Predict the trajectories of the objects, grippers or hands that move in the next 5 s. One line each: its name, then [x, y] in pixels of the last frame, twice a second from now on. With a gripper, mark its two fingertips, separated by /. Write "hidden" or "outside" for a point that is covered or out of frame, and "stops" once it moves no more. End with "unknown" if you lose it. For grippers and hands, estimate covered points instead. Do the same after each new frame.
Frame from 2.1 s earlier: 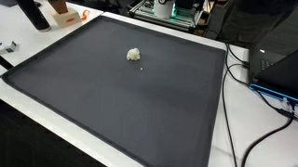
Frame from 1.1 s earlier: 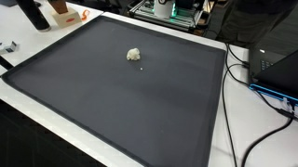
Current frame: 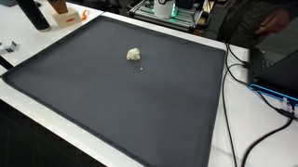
wooden hand roller: hidden hidden hidden hidden hidden hidden [137, 10] [136, 13] [134, 15] [132, 19] [130, 24]
gripper: outside outside outside outside outside outside outside outside outside outside/[125, 1] [122, 4]/[122, 8]

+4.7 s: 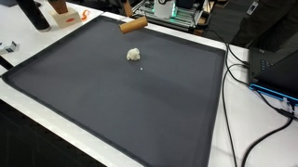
wooden hand roller: [132, 21] [129, 26] [125, 30] [123, 32] [124, 31] [126, 27] [129, 21] [134, 14] [135, 9] [135, 9] [130, 10]
gripper: [123, 0]/[124, 3] [121, 6]/[122, 10] [118, 12]/[118, 15] [117, 13]/[116, 17] [118, 12]/[117, 16] [120, 6]/[120, 10] outside/[124, 2] outside outside outside outside

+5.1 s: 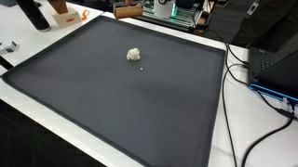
wooden hand roller: [128, 10] [126, 15] [125, 20] [122, 26] [121, 32] [122, 37] [122, 41] [122, 43] [121, 44] [120, 44] [119, 41]
gripper: outside outside outside/[131, 13] [126, 6]/[129, 20] [124, 13]/[128, 26] [125, 19]/[129, 31] [125, 23]/[130, 35] [124, 26]/[130, 37] [123, 28]/[129, 39] [120, 29]/[127, 40] [116, 21]/[124, 31]

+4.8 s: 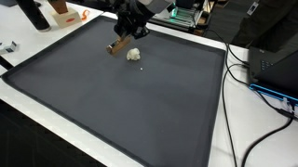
wooden hand roller: [119, 44] [119, 36] [128, 27] [137, 18] [143, 14] [143, 16] [142, 23] [139, 34] [135, 46] [134, 49] [136, 51]
gripper: [117, 25]/[125, 35] [114, 13]/[124, 23] outside/[132, 6] outside outside outside outside/[145, 3] [128, 23]/[140, 24] [124, 28]/[136, 29] [124, 33]/[136, 34] [126, 36]/[137, 36]

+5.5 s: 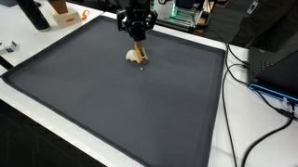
wooden hand roller: [141, 53] [142, 54] [135, 54] [128, 53] [130, 54] [133, 54] [139, 54] [144, 53] [146, 49] [144, 37] [138, 26]
gripper: [131, 39]/[141, 38] [131, 40]/[142, 39] [125, 38]/[136, 39] [118, 37]/[129, 39] [117, 38]/[128, 40] [121, 40]/[132, 39] [129, 41]/[140, 39] [132, 41]/[143, 39] [134, 37]/[145, 35] [132, 21]/[143, 20] [124, 7]/[137, 7]

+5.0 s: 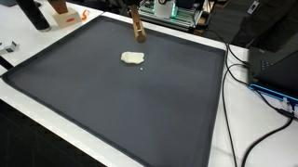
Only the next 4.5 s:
wooden hand roller: [138, 26] [137, 25] [133, 27] [129, 29] [128, 31] [129, 32] [131, 35] [132, 38] [133, 40] [134, 41]
gripper: [124, 7]/[137, 7] [122, 6]/[136, 7] [116, 11]/[128, 10] [111, 15]/[122, 11] [109, 18]/[119, 13] [111, 21]/[121, 16] [113, 25]/[122, 20] [115, 29]/[123, 23] [116, 31]/[123, 26] [117, 33]/[124, 28]

